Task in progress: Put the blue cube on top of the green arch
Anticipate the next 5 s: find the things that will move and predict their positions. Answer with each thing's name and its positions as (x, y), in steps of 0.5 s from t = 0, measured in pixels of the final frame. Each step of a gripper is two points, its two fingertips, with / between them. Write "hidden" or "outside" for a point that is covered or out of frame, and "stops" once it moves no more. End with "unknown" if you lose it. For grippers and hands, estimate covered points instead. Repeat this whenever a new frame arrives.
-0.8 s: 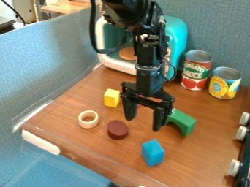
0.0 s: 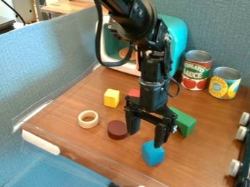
blue cube: (153, 153) (153, 153) (151, 152) (149, 150) (155, 138) (174, 108) (183, 102) (183, 104) (179, 105) (177, 107) (178, 109)
black robot gripper: (132, 134)/(158, 147) (135, 136)/(160, 150) (133, 144)/(158, 158) (134, 150)/(153, 161) (140, 140)/(159, 149) (158, 112)/(178, 119) (167, 104)/(187, 110) (169, 106)/(188, 112) (165, 108)/(184, 114) (163, 110)/(182, 115) (164, 112)/(184, 118)

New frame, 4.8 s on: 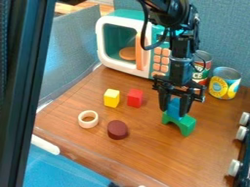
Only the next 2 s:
black robot gripper: (164, 111)/(182, 116) (164, 113)/(186, 119) (165, 115)/(190, 122) (162, 103)/(189, 110) (144, 95)/(172, 105)

